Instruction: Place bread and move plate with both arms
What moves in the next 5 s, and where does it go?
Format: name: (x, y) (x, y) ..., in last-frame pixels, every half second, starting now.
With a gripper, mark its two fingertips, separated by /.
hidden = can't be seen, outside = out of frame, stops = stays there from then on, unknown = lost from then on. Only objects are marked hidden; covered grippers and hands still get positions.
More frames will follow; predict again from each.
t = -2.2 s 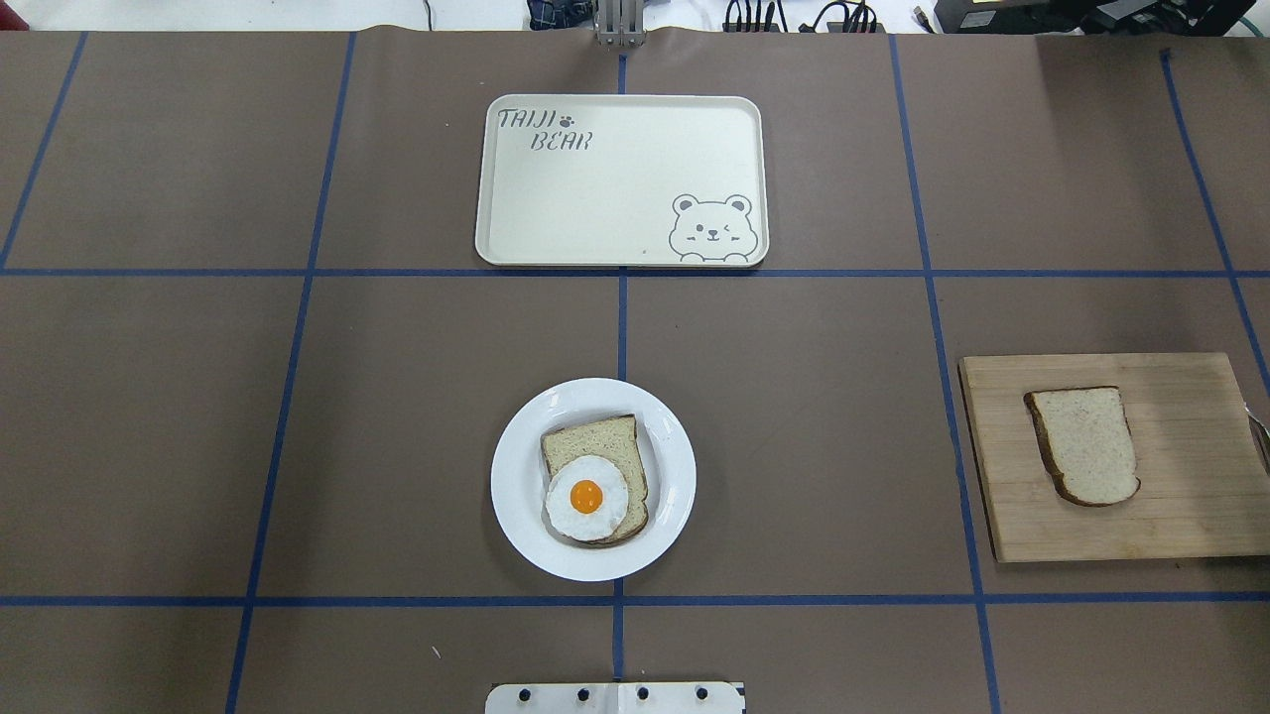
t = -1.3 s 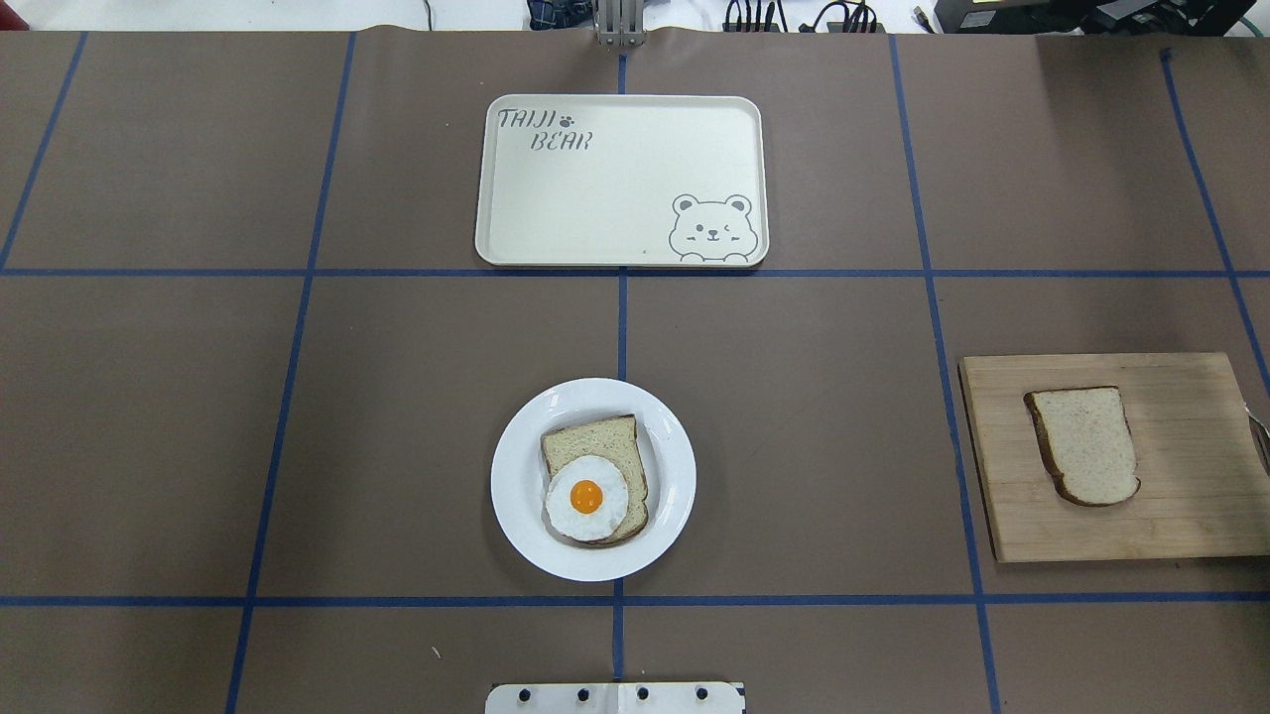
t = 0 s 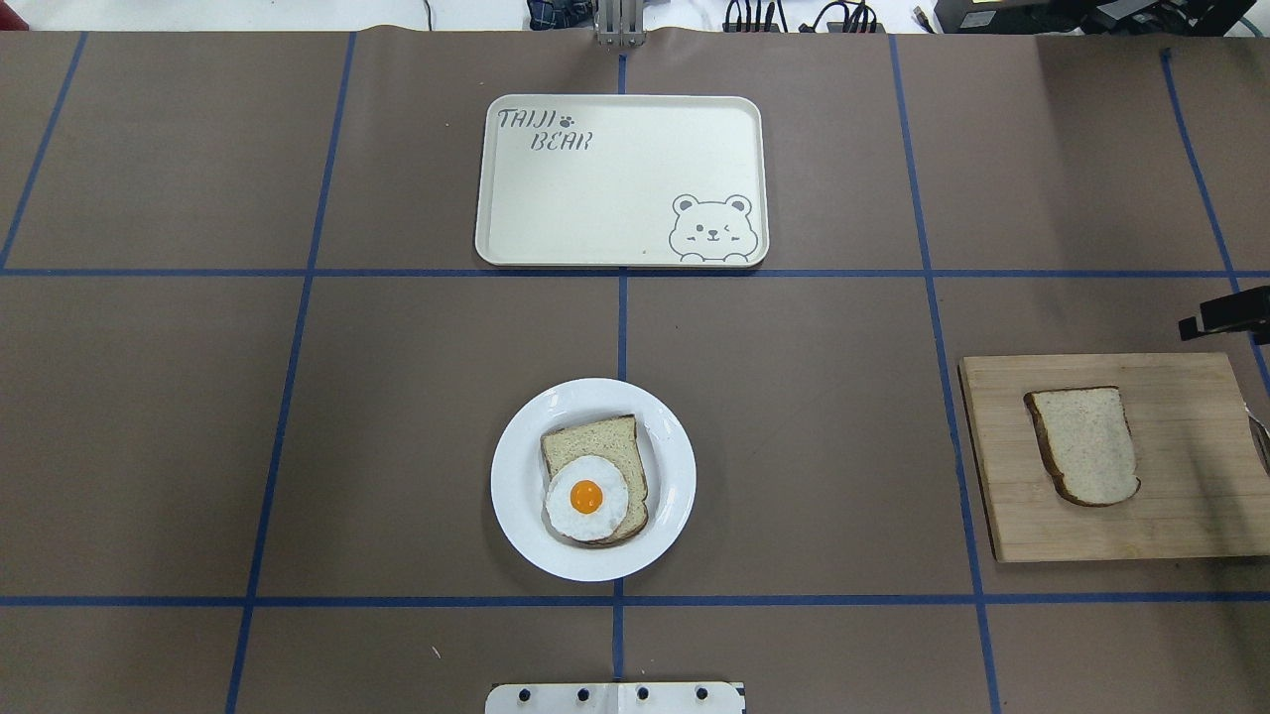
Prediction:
plain bread slice: (1083, 444) (1083, 444) (1083, 444) (1083, 444) (1078, 445) (1072, 444) (1087, 435) (1103, 427) (1078, 376) (1027, 310) (793, 291)
robot's right gripper: (1186, 329)/(1254, 332) (1125, 374)/(1185, 380) (1099, 413)/(1148, 415) (1094, 431)/(1134, 431) (1097, 435)/(1117, 435) (1106, 438)/(1112, 438) (1116, 436)/(1118, 436) (1143, 418)/(1144, 419) (1170, 381)/(1172, 381) (1080, 288)/(1081, 289) (830, 265)/(831, 265)

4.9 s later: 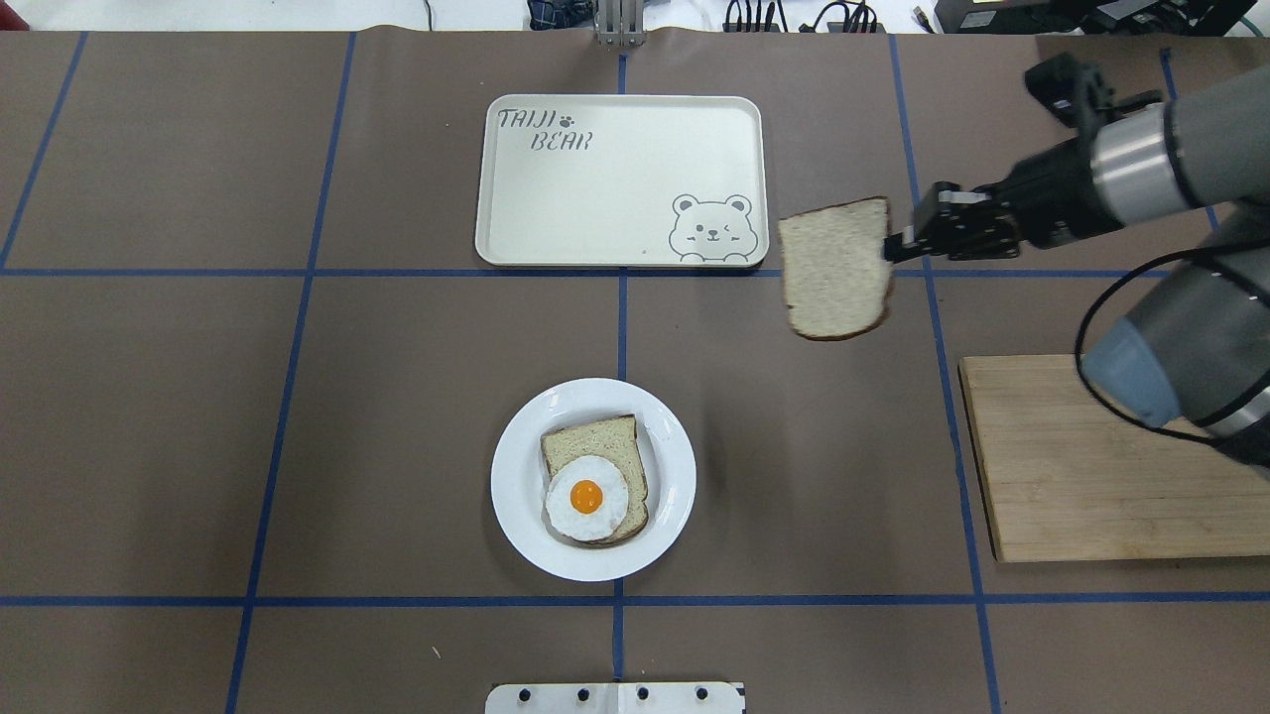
plain bread slice: (835, 268) (647, 372) (597, 474) (591, 502) (593, 493) (595, 475) stops
robot's left gripper: outside outside outside outside outside outside outside outside outside (15, 205)/(73, 223) (227, 323)/(274, 312)
robot's right gripper: (888, 255)/(890, 256) (683, 354)/(685, 354) (628, 468)/(630, 467) (628, 497)/(630, 496) (641, 463)/(643, 463) (626, 446)/(639, 444) (677, 318)/(743, 324) (901, 187)/(977, 188) (1153, 212)/(1230, 191) outside outside

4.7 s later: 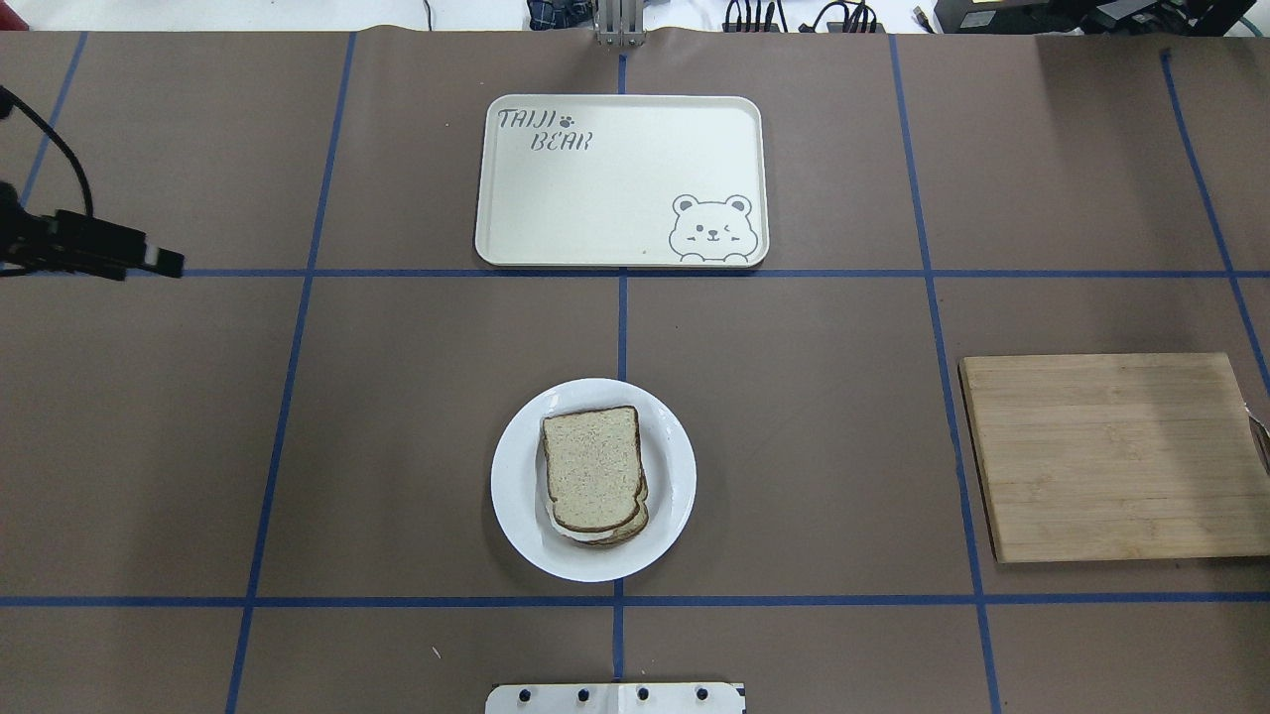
plain bread slice: (593, 468) (593, 468) (593, 468) (593, 468) (593, 468) (593, 468) (593, 468) (597, 467) (605, 468) (614, 470) (635, 435)
white round plate: (593, 480) (593, 480) (593, 480) (593, 480) (593, 480) (593, 480) (593, 480) (598, 479) (607, 479) (614, 480) (636, 448)
yellowish bread slice: (595, 480) (595, 480) (595, 480) (595, 480) (595, 480) (595, 480) (595, 480) (600, 479) (608, 479) (614, 481) (637, 450)
fried egg: (587, 498) (587, 498) (587, 498) (587, 498) (587, 498) (587, 498) (587, 498) (592, 497) (601, 497) (608, 499) (633, 466)
robot's left gripper: (127, 268)/(179, 267) (311, 371)/(355, 355) (443, 475)/(482, 463) (489, 488)/(512, 481) (497, 488)/(513, 483) (491, 493)/(507, 488) (489, 494)/(505, 489) (515, 491)/(530, 486) (525, 491)/(534, 489) (533, 491)/(535, 491) (553, 478)/(555, 477)

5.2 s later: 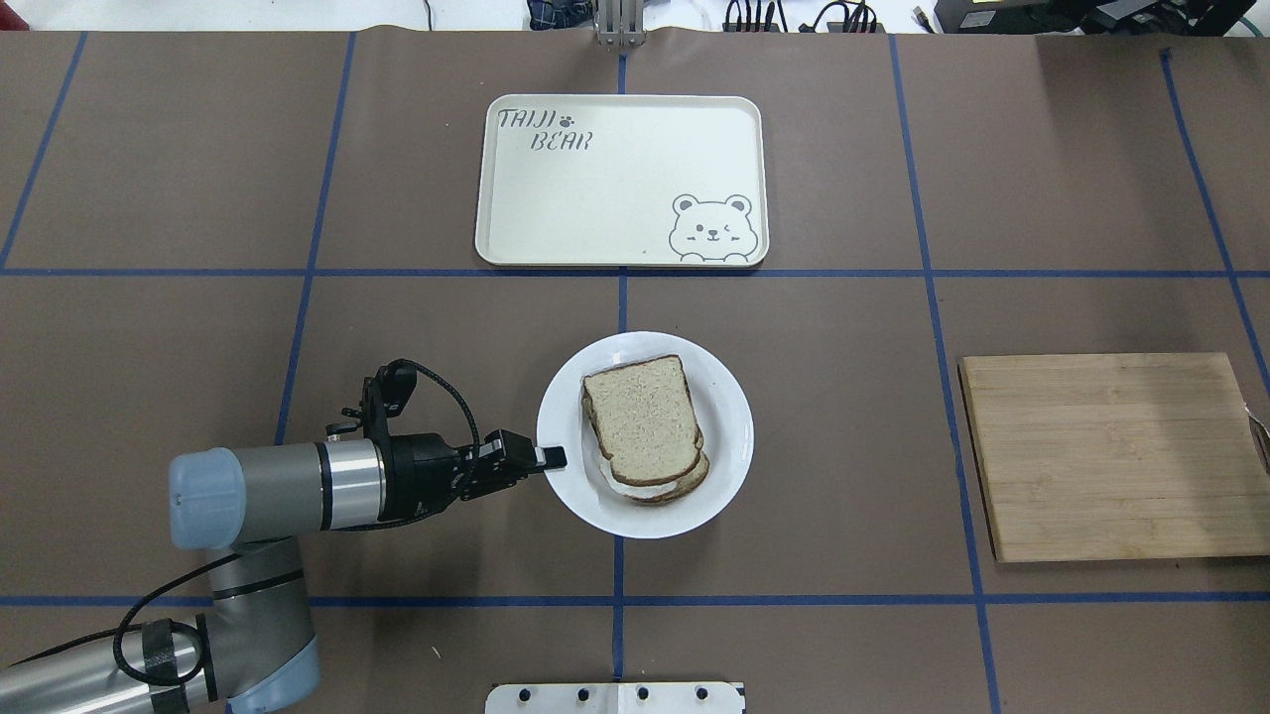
plain bread slice: (643, 420) (659, 295) (611, 175) (606, 141) (617, 139) stops
white round plate: (645, 434) (664, 314) (617, 193) (612, 157) stops
yellowish bread slice: (647, 436) (666, 314) (619, 191) (612, 157) stops
fried egg: (643, 452) (670, 328) (625, 203) (620, 167) stops
robot's left gripper: (565, 459)/(567, 457) (598, 365)/(599, 363) (571, 243)/(572, 240) (576, 206)/(577, 203) (591, 204)/(592, 201) (583, 216)/(600, 185) (532, 245)/(581, 202) (404, 256)/(478, 258) (191, 184)/(268, 225) outside/(38, 201) outside

